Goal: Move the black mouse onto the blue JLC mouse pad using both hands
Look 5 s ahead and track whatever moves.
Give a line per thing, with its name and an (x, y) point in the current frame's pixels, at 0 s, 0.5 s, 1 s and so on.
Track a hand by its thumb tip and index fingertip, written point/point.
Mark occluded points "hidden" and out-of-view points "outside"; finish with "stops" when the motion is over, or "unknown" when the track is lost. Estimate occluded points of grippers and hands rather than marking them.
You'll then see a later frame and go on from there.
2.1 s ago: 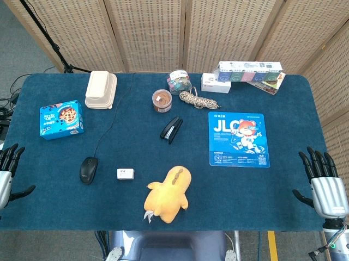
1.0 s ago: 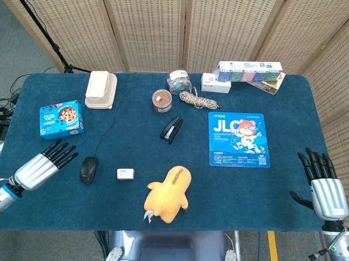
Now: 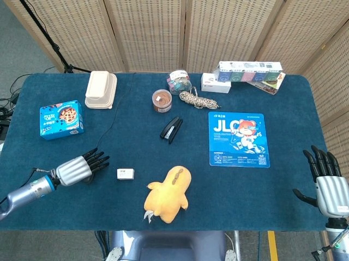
black wired mouse: (88, 170) (91, 169) (116, 153) (148, 152) (163, 156) (168, 156) stops
left robot hand: (92, 177)/(109, 164) (93, 178)/(103, 168) (117, 163)/(126, 152) (148, 163)/(157, 153) (162, 166)/(171, 158) (168, 165)/(178, 156) (171, 164)/(185, 153) (130, 150)/(147, 133) (68, 155)/(68, 120) (42, 168)/(32, 130) (39, 167)/(28, 129)
right robot hand: (293, 189)/(304, 150) (293, 189)/(304, 149) (293, 189)/(304, 149) (295, 188)/(307, 148) (296, 187)/(308, 148) (297, 186)/(310, 147) (296, 187)/(308, 148) (289, 188)/(298, 149) (267, 182)/(269, 142) (227, 171)/(220, 132) (186, 169)/(170, 139)

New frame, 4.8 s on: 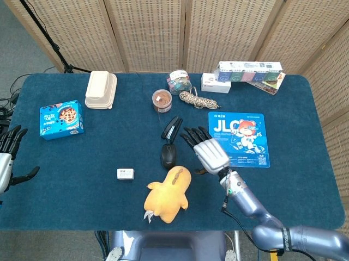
black wired mouse: (168, 156) (168, 156) (168, 156) (168, 156) (168, 156) (168, 153) (181, 136) (225, 127) (241, 132) (235, 138) (234, 139)
left robot hand: (39, 167)/(27, 129) (40, 167)/(28, 128) (43, 166)/(33, 128) (45, 166)/(36, 128) (47, 166)/(38, 129) (48, 167)/(41, 130) (50, 168)/(44, 131) (55, 170)/(50, 133) stops
right robot hand: (195, 171)/(181, 134) (173, 167)/(154, 146) (166, 165)/(152, 154) (166, 164)/(155, 153) (166, 164)/(157, 155) (165, 163)/(157, 155) (176, 147)/(167, 137) (219, 138)/(211, 128) (235, 143)/(227, 135) (231, 147)/(222, 140) (230, 149)/(219, 136)

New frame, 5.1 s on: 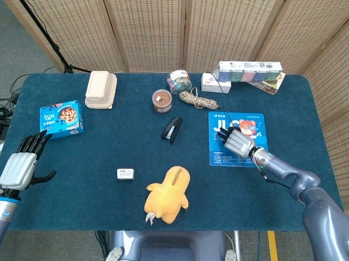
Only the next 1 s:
left robot hand: (56, 171)/(52, 134) (56, 173)/(53, 135) (41, 179)/(31, 140)
right robot hand: (230, 150)/(218, 134) (230, 154)/(213, 142) (257, 172)/(240, 142)

